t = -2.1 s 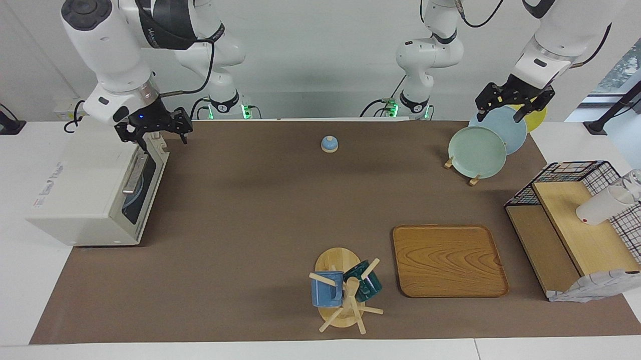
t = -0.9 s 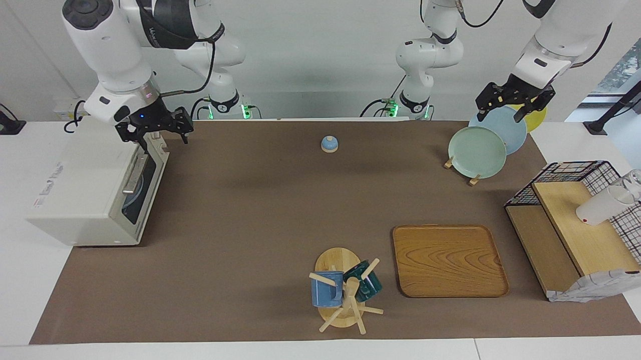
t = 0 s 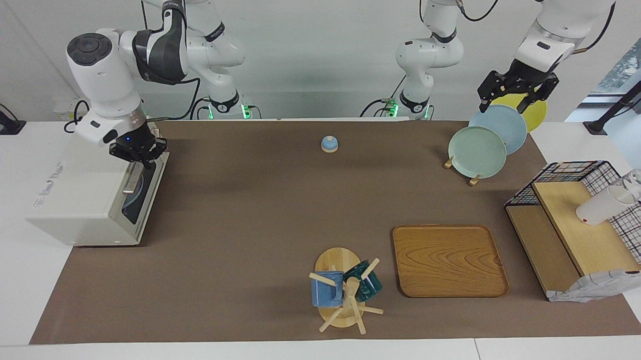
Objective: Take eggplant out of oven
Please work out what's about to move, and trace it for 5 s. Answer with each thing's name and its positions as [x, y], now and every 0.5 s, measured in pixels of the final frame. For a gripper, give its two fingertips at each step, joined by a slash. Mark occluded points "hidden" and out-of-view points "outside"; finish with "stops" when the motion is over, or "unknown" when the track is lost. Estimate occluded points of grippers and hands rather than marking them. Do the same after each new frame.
oven door: [142, 185] [142, 185] [142, 185] [143, 185] [148, 186] [165, 195] [173, 201] stops
robot's left gripper: [485, 109]/[520, 110] [488, 115]/[524, 115] [488, 148]/[523, 148] [484, 164]/[517, 164] [472, 195]/[504, 197] [465, 212]/[497, 214] [475, 189]/[509, 191] [481, 149]/[516, 151] [477, 139]/[513, 140] stops
robot's right gripper: [147, 166]/[147, 166] [139, 172]/[140, 172] [137, 172]/[138, 172] [143, 176]/[143, 176] [169, 183]/[169, 183] [194, 199]/[194, 199] [201, 205]/[201, 205] [205, 206]/[205, 206] [198, 198]/[213, 196] [168, 188]/[186, 187] [168, 193]/[184, 191]

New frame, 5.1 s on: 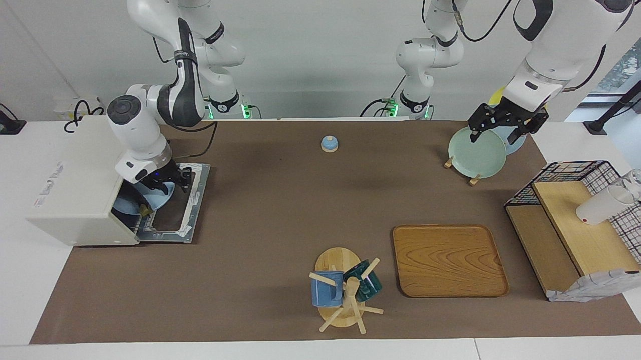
light blue plate: [142, 190] [158, 197] [222, 183] [275, 169] [312, 176] [327, 181] stops
dark purple eggplant: [128, 195] [151, 202] [219, 189] [273, 175] [311, 179] [327, 180] stops
robot's left gripper: [475, 139]/[510, 140] [476, 138]/[511, 139] [472, 136]/[506, 137] [468, 134]/[502, 135] [468, 134]/[501, 134] [467, 135]/[500, 136] [442, 139]/[472, 138] [386, 148]/[408, 136] [343, 168]/[357, 151] [319, 183]/[334, 167] [317, 188]/[331, 173]
robot's right gripper: [168, 194]/[182, 192] [193, 189]/[194, 189] [257, 172]/[258, 172] [321, 159]/[322, 159] [349, 169]/[350, 169] [353, 171]/[364, 169] [286, 172]/[293, 171] [233, 194]/[234, 194] [221, 199]/[221, 199] [214, 204]/[214, 204] [209, 205]/[210, 204]

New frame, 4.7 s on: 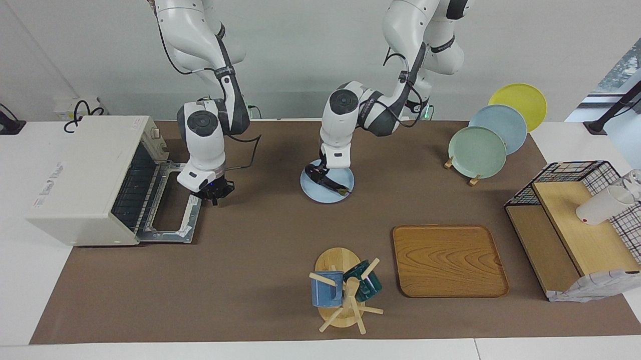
oven door: [174, 203] [174, 203] [173, 201] [154, 190] [144, 185] stops
dark purple eggplant: [327, 180] [327, 180] [327, 181] [348, 180] [400, 195] [436, 218] [453, 251] [455, 256] [451, 258] stops
robot's left gripper: [316, 188]/[331, 171] [318, 188]/[330, 175] [318, 186]/[326, 178] [334, 185]/[341, 179] [398, 197]/[407, 194] [437, 226]/[447, 225] [444, 252]/[454, 251] [442, 253]/[462, 250] [455, 235]/[483, 229] [468, 162]/[499, 157] [459, 145]/[489, 140]
robot's right gripper: [211, 204]/[212, 204] [206, 205]/[206, 205] [201, 202]/[201, 202] [165, 181]/[166, 181] [141, 168]/[142, 168] [152, 142]/[156, 141] [149, 145]/[176, 140] [151, 141]/[187, 135] [150, 141]/[186, 135] [142, 141]/[179, 136] [141, 142]/[178, 137]

